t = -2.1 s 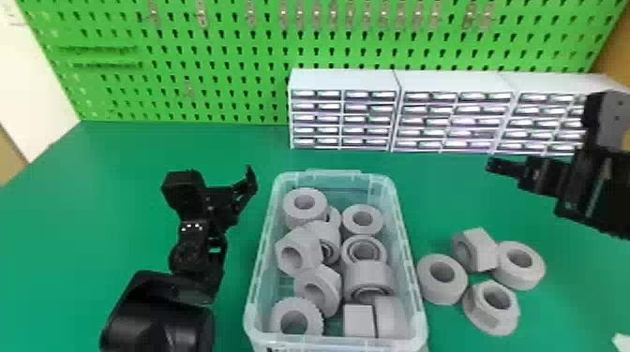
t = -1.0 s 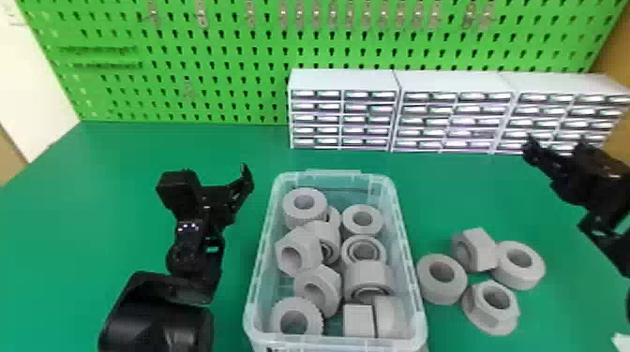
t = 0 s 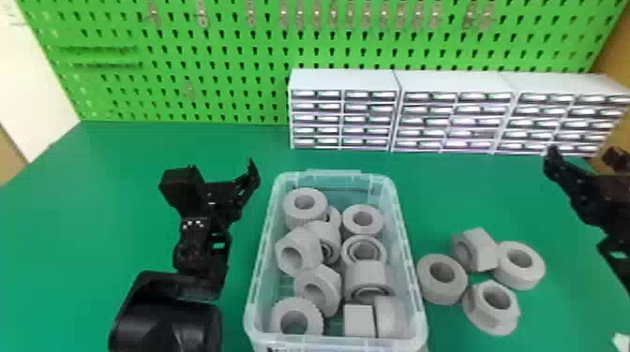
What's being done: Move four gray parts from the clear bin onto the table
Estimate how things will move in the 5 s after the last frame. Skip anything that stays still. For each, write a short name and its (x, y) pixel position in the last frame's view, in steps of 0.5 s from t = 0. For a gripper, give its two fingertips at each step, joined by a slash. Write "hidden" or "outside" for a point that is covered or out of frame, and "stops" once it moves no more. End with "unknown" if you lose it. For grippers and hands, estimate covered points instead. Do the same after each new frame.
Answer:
robot's left gripper: (200, 165)/(252, 160) (201, 158)/(253, 154) (205, 147)/(257, 144) (220, 148)/(270, 150) (215, 144)/(266, 150) (213, 141)/(264, 149) (203, 139)/(255, 146) (205, 140)/(257, 146) (206, 143)/(258, 149) stops
robot's right gripper: (557, 145)/(610, 146) (559, 138)/(614, 138) (558, 134)/(612, 133) (557, 135)/(612, 133) (556, 135)/(610, 134) (554, 139)/(607, 137) (543, 138)/(594, 136) (548, 133)/(600, 129) (552, 140)/(606, 138) (598, 131)/outside (588, 129)/outside

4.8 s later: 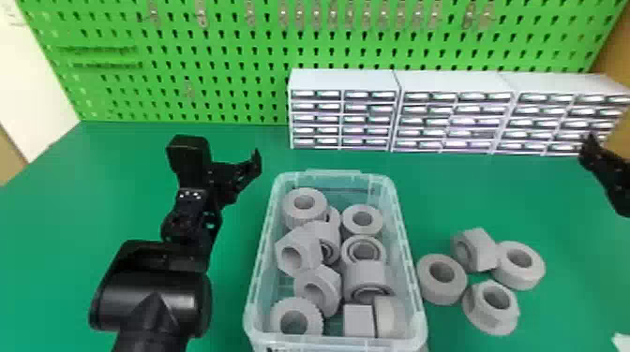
robot's left gripper: (206, 145)/(258, 150) (207, 144)/(259, 149) (212, 145)/(264, 150) (211, 145)/(262, 150) (198, 145)/(250, 149) (192, 145)/(245, 149) stops
robot's right gripper: (597, 131)/outside (583, 129)/outside (582, 138)/outside (577, 137)/outside (548, 138)/(599, 135) (531, 139)/(579, 135) (532, 142)/(580, 139) (532, 146)/(579, 142) (531, 148)/(578, 145) (530, 149)/(577, 145) (526, 150)/(573, 147)

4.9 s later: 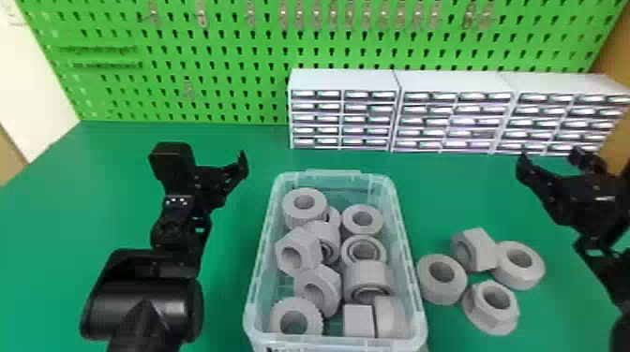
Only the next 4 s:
robot's left gripper: (191, 150)/(243, 152) (186, 147)/(239, 148) (186, 148)/(239, 149) (185, 147)/(237, 148) (185, 147)/(238, 148) (187, 148)/(240, 149) (188, 149)/(240, 150) (190, 140)/(242, 141) (188, 139)/(240, 139)

